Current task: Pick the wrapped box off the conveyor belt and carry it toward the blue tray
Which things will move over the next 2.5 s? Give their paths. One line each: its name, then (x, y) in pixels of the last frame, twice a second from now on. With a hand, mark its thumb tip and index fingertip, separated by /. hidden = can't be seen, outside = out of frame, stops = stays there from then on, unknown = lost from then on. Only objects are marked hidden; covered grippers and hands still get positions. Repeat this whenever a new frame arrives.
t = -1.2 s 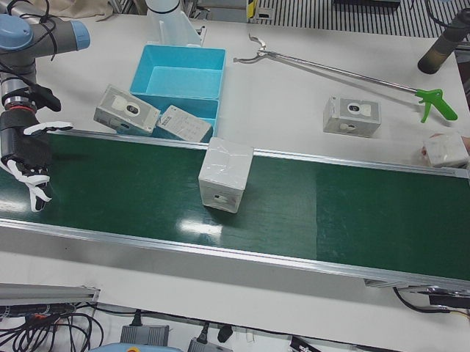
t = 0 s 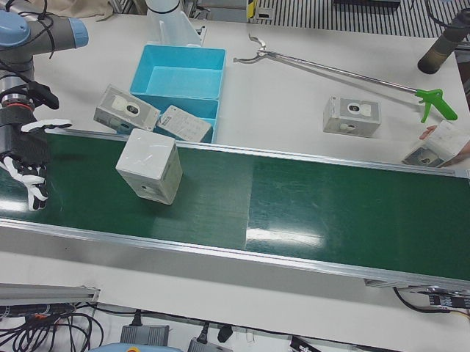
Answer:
tall plastic-wrapped white box: (150, 166) (120, 163) (91, 159) (65, 154) (57, 125) (91, 92)
black and white robot hand: (70, 123)/(44, 180) (74, 122)/(46, 181) (77, 121)/(49, 182) (76, 123)/(50, 177) (64, 94)/(32, 127) (85, 65)/(64, 86)
human hand: (443, 164)/(422, 137) (443, 164)/(422, 137) (443, 164)/(422, 137) (444, 164)/(423, 136) (454, 158)/(440, 123) (445, 129)/(428, 117)

